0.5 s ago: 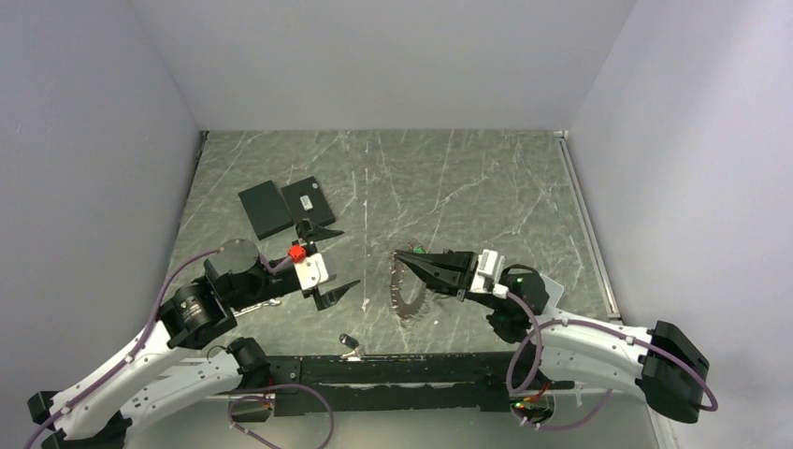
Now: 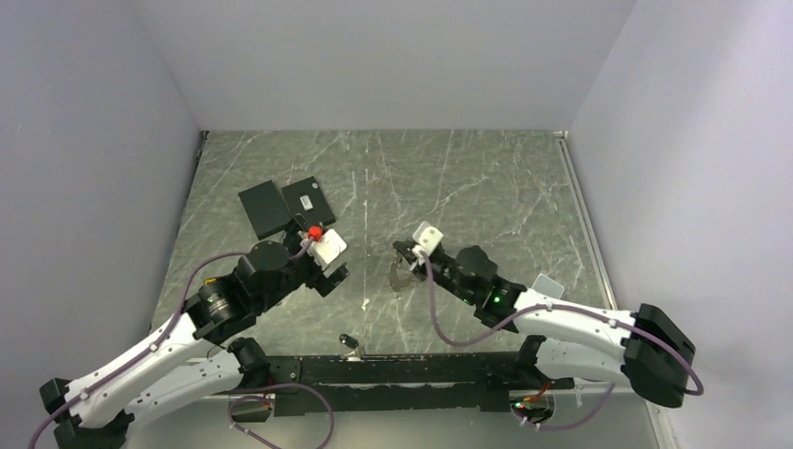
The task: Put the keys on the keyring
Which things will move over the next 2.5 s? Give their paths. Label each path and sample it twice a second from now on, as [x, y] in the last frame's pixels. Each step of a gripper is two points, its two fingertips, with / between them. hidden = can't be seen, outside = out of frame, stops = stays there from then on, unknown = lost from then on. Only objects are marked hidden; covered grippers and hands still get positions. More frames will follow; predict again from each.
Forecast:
large metal keyring with keys: [401, 270] [371, 241] [377, 241] [381, 242] stops
robot's left gripper: [317, 230]/[344, 261] [291, 231]/[325, 254] [289, 231]/[323, 254] [290, 233]/[324, 256] [290, 234]/[324, 256] [286, 230]/[322, 249]
robot's right gripper: [394, 243]/[394, 243] [374, 213]/[374, 213] [396, 235]/[396, 235] [392, 245]/[417, 226] [404, 217]/[435, 200] [418, 198]/[450, 191]

